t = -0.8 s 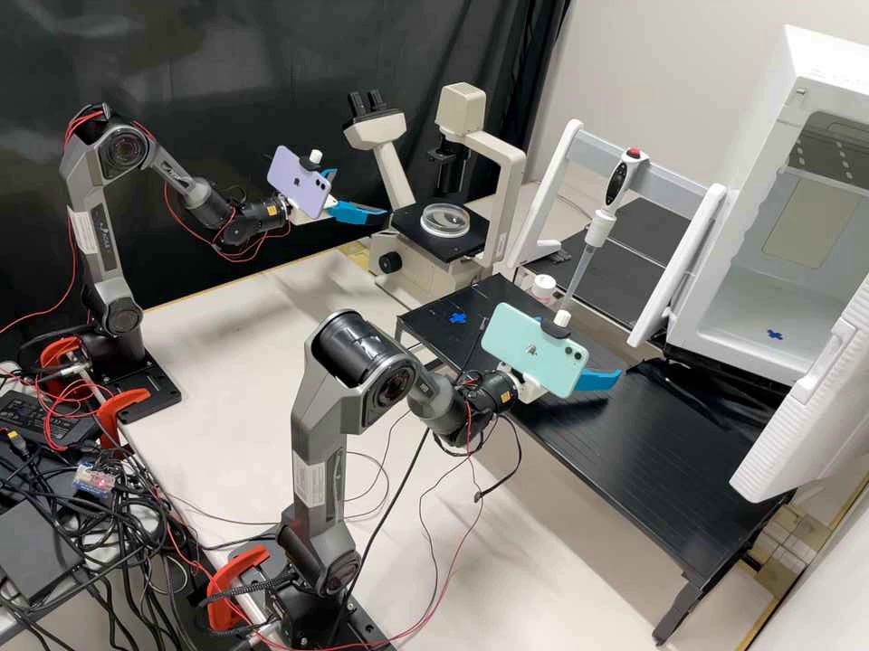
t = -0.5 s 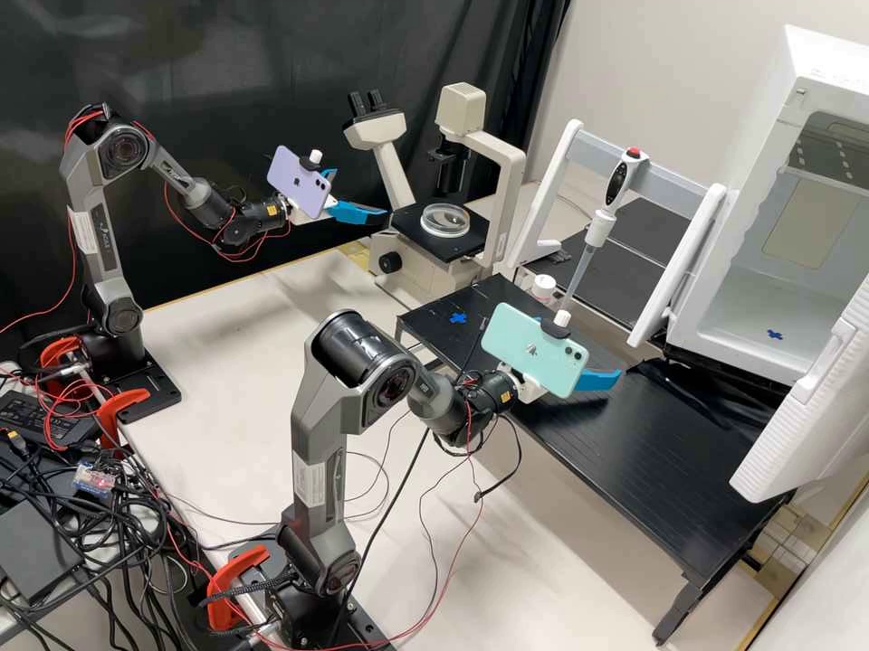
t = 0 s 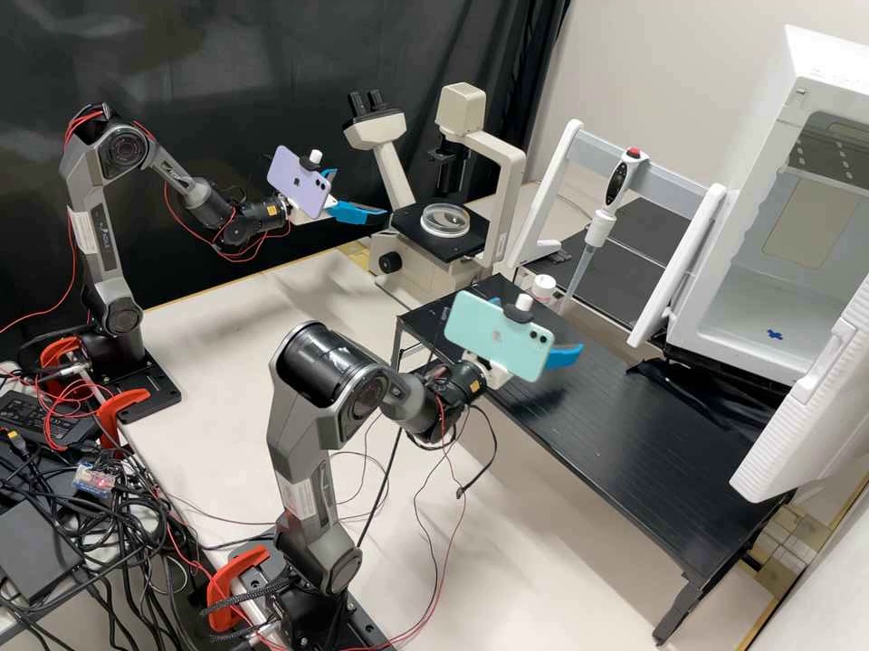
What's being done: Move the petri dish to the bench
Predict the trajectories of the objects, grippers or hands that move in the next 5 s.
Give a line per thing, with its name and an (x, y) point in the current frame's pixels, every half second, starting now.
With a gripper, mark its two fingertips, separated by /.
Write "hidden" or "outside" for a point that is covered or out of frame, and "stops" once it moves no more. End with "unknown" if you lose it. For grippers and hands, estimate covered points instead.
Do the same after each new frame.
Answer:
clear petri dish: (445, 220) (445, 220) (445, 220) (445, 220) (445, 220) (445, 220) (445, 220) (446, 220) (450, 221) (452, 225) (452, 245)
robot's right gripper: (580, 348)/(506, 304) (486, 246)/(405, 233) (467, 213)/(391, 209) (480, 195)/(407, 187) (479, 213)/(411, 204) (474, 231)/(428, 221) (470, 245)/(429, 234) (472, 247)/(431, 236) (479, 250)/(437, 239) (479, 251)/(437, 240) (469, 249)/(424, 237)

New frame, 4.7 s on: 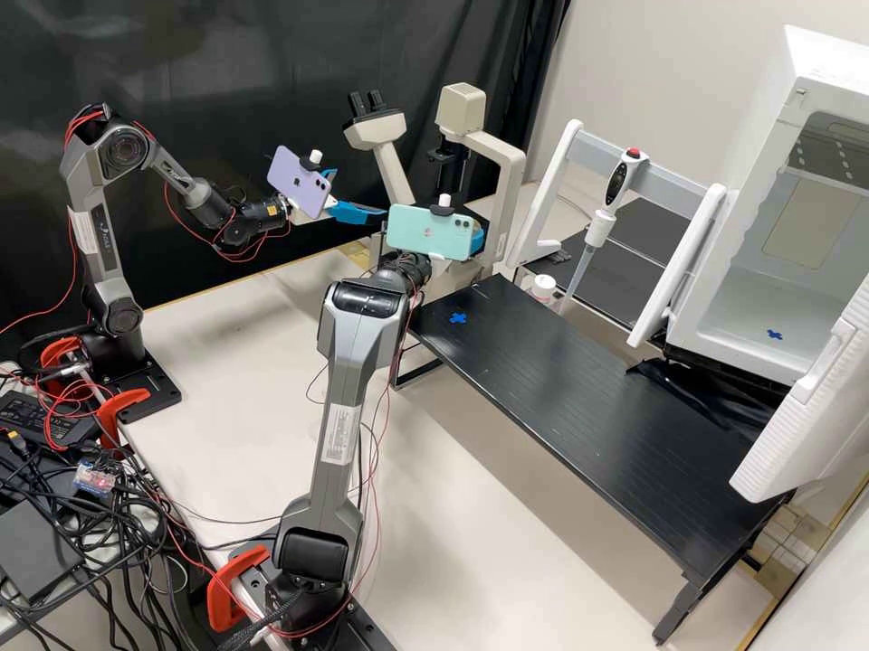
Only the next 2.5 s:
clear petri dish: (452, 226) (451, 257) (450, 288) (451, 312) (458, 311) (466, 311)
robot's right gripper: (476, 252)/(433, 241) (468, 256)/(421, 243) (487, 297)/(439, 278) (476, 322)/(427, 305) (504, 333)/(429, 303) (502, 327)/(428, 298)

